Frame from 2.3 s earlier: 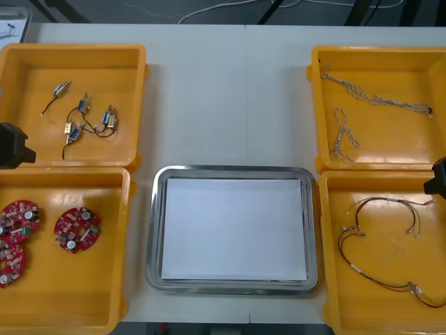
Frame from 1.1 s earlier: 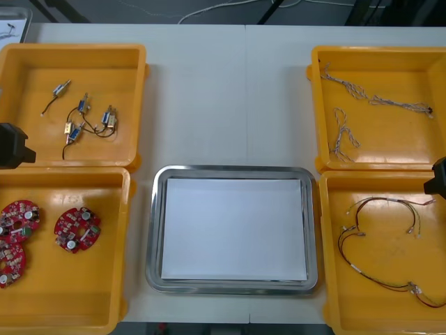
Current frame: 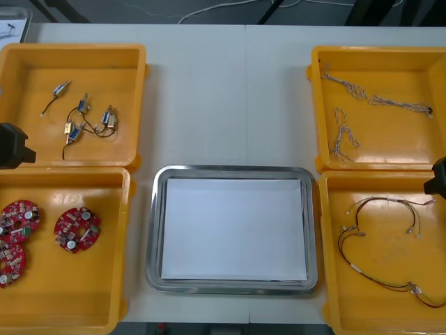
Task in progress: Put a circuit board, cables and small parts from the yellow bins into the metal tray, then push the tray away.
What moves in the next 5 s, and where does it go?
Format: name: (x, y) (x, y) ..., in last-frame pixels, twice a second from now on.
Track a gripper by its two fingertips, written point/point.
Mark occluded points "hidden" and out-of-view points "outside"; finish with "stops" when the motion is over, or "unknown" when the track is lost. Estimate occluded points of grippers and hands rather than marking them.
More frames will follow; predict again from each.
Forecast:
robot's left gripper: (33, 158)/(5, 160) (33, 158)/(5, 160) (33, 158)/(5, 160) (33, 158)/(5, 160) (34, 166)/(7, 171) (25, 198)/outside (4, 219)/outside outside outside (13, 246)/outside (9, 266)/outside
robot's right gripper: (426, 191)/outside (426, 191)/outside (426, 191)/outside (426, 191)/outside (426, 203)/outside (423, 233)/outside (429, 254)/outside (431, 271)/outside (418, 277)/(440, 267) (405, 285)/(426, 275) (409, 291)/(430, 281)

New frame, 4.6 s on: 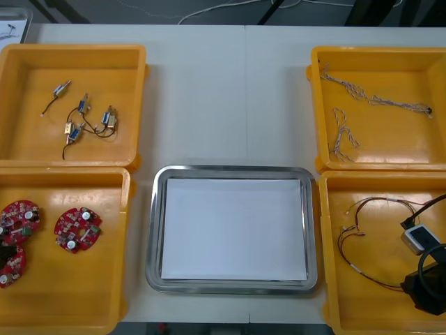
red round circuit board: (5, 263) (5, 263) (5, 263) (5, 263) (5, 263) (5, 263) (5, 263) (3, 262) (2, 262) (9, 263) (31, 259)
red round circuit board: (18, 221) (18, 221) (18, 221) (18, 221) (18, 221) (18, 221) (18, 221) (19, 221) (19, 221) (25, 218) (27, 218)
robot's left gripper: (13, 251)/outside (9, 264)/outside (11, 267)/outside (17, 271)/outside (18, 273)/outside (16, 277)/outside (15, 277)/outside (7, 278)/outside (4, 279)/outside (10, 282)/(4, 284) (33, 281)/(27, 283)
robot's right gripper: (404, 287)/(424, 277) (409, 291)/(430, 281) (416, 291)/(422, 288) (414, 286)/(416, 285) (401, 266)/(404, 264) (395, 253)/(397, 251) (377, 249)/(379, 248) (368, 253)/(389, 244) (383, 243)/(406, 236) (408, 235)/(435, 240) (402, 233)/(425, 250)

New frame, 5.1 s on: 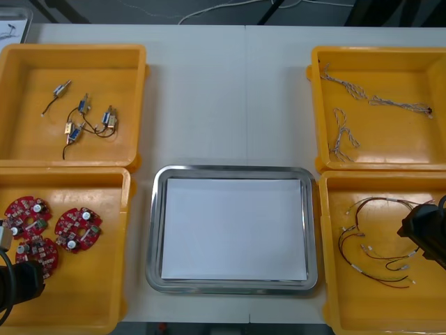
red round circuit board: (36, 258) (47, 248) (53, 243) stops
red round circuit board: (78, 230) (87, 222) (91, 218) stops
multicoloured wire harness: (401, 244) (401, 244) (401, 244) (401, 244) (401, 244) (401, 244) (403, 246) (408, 242) (414, 224) (411, 207) (401, 204)
robot's left gripper: (38, 279)/(32, 281) (52, 266)/(47, 267) (58, 263)/(48, 265) (64, 263)/(42, 270) (32, 255)/(9, 260) (23, 251)/(2, 244) (24, 247)/(7, 232) (26, 256)/(15, 238) (22, 264)/(13, 243) (11, 266)/(3, 244) (27, 265)/(19, 244)
robot's right gripper: (401, 234)/(423, 253) (401, 240)/(419, 263) (401, 243)/(418, 265) (401, 245)/(417, 267) (400, 244)/(415, 266) (398, 245)/(413, 266) (401, 255)/(402, 256) (408, 253)/(409, 254) (420, 228)/(422, 228) (422, 214)/(423, 214) (413, 214)/(414, 213)

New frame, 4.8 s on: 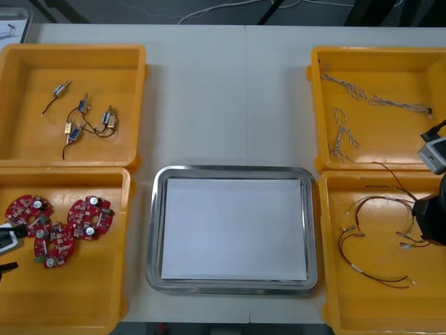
red round circuit board: (54, 245) (54, 245) (54, 245) (54, 245) (54, 245) (53, 245) (51, 246) (37, 243) (27, 235) (30, 230) (31, 242)
multicoloured wire harness: (406, 207) (394, 198) (397, 190) (400, 181) stops
robot's left gripper: (15, 264)/(7, 243) (34, 268)/(27, 248) (33, 269)/(26, 249) (38, 269)/(31, 250) (40, 270)/(33, 250) (43, 266)/(40, 256) (41, 261)/(41, 259) (25, 260)/(24, 258) (17, 252)/(16, 250) (20, 253)/(19, 251) (31, 267)/(29, 266)
robot's right gripper: (418, 214)/(419, 214) (409, 203)/(410, 203) (409, 184)/(410, 183) (418, 184)/(419, 184) stops

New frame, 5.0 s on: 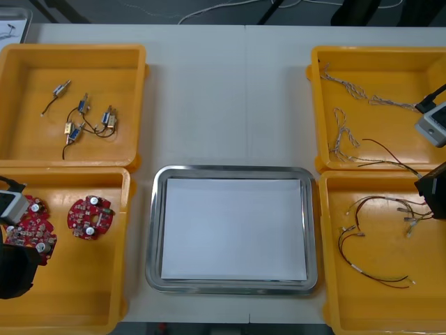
red round circuit board: (31, 242) (34, 227) (53, 217) (75, 213) (100, 213) (133, 213) (155, 217) hidden hidden hidden hidden
robot's left gripper: (31, 267)/(29, 266) (33, 251)/(31, 250) (53, 236)/(50, 235) (79, 229)/(76, 229) (97, 232)/(94, 231) (137, 231)/(135, 231) (157, 234)/(154, 234) (170, 235)/(168, 234) (177, 241)/(174, 240) (183, 242)/(181, 242) (187, 247)/(185, 247)

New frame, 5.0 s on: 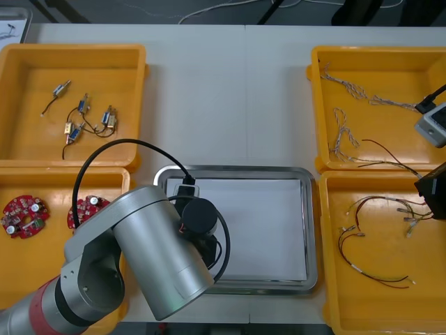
multicoloured wire harness: (400, 184) (400, 184) (400, 184) (400, 184) (400, 184) (400, 184) (396, 187) (374, 199) (328, 216) (287, 231) (259, 250)
robot's left gripper: (187, 247)/(185, 247) (184, 258)/(181, 258) (185, 258)/(183, 258) (194, 259)/(191, 259) (201, 265)/(183, 264) (209, 261)/(186, 259) (203, 241)/(180, 240) (180, 202)/(156, 202) (137, 172)/(113, 174) (85, 135)/(60, 138) (61, 132)/(36, 136)
robot's right gripper: (419, 187)/(420, 186) (419, 187)/(420, 186) (419, 187)/(420, 186) (419, 187)/(420, 186) (419, 187)/(420, 186) (419, 187)/(420, 186) (419, 187)/(420, 186) (391, 207)/(392, 206) (343, 217)/(344, 215) (300, 230)/(301, 229) (272, 245)/(272, 244)

